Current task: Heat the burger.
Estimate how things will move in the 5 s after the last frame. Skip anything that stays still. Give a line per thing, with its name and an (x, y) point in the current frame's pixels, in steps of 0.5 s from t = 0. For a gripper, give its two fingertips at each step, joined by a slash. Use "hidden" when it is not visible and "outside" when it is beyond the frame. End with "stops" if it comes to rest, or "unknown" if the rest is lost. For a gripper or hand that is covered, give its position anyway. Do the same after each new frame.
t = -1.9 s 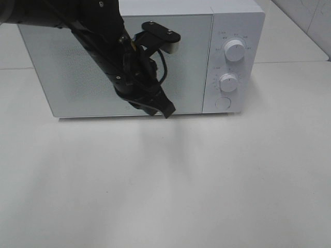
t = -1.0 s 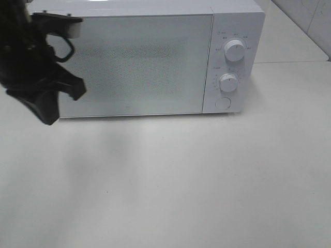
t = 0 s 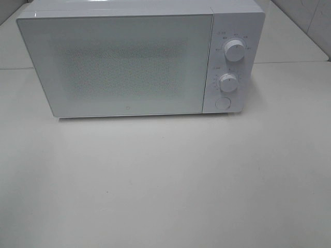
right gripper: outside outside outside outside outside (290, 84)/(320, 65) (277, 84)/(304, 68) (255, 84)/(278, 74) (233, 83)/(251, 79) (221, 87)/(239, 85) (218, 87)/(236, 89)

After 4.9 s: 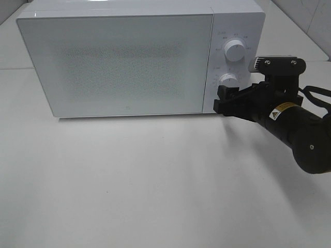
right gripper: (219, 88)/(237, 89) (216, 83)/(233, 85) (213, 79)/(232, 81) (216, 80)/(235, 81) (219, 81)/(238, 80) (219, 81)/(238, 80) (220, 78)/(234, 87) (224, 74)/(225, 94) (224, 74)/(225, 94) (219, 70)/(221, 98) (193, 84)/(210, 110)

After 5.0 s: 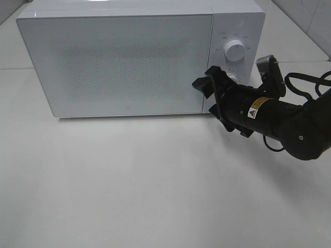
right gripper: (193, 84)/(210, 110) (205, 107)/(212, 111) (217, 131)/(215, 112) (232, 146)/(241, 127) (248, 154)/(279, 145) (281, 147)/(315, 143) outside outside outside outside outside

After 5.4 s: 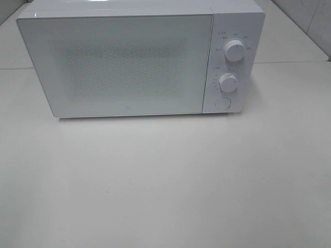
right gripper: outside outside outside outside outside (271, 76)/(273, 69) (245, 91)/(247, 89) (219, 106)/(221, 108) (222, 106)/(223, 109) (224, 103)/(225, 107) (220, 102)/(221, 106)

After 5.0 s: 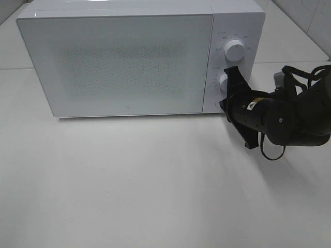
white microwave door: (121, 66) (121, 66) (121, 66) (121, 66) (121, 70) (105, 95) (84, 114) (77, 118) stops
right gripper: (220, 102)/(221, 106) (218, 100)/(219, 104) (218, 102)/(219, 105) (218, 102)/(219, 106) (218, 102)/(219, 105) (218, 102)/(219, 105) (224, 95)/(225, 99) (228, 101)/(230, 105) (220, 104)/(222, 107) (216, 108)/(219, 110) (221, 120)/(225, 121)

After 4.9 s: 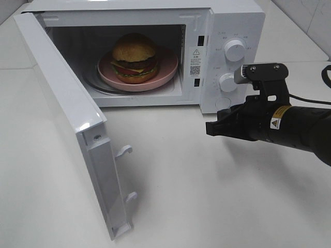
right gripper: (218, 113)/(221, 114) (236, 150)/(240, 151) (256, 163)/(261, 161) (221, 145)/(225, 145) (183, 127)/(187, 129) (179, 122)/(186, 126) (165, 108)/(168, 117) (150, 94)/(150, 108) (140, 85)/(138, 103) (138, 85)/(136, 104) (136, 85)/(134, 104)

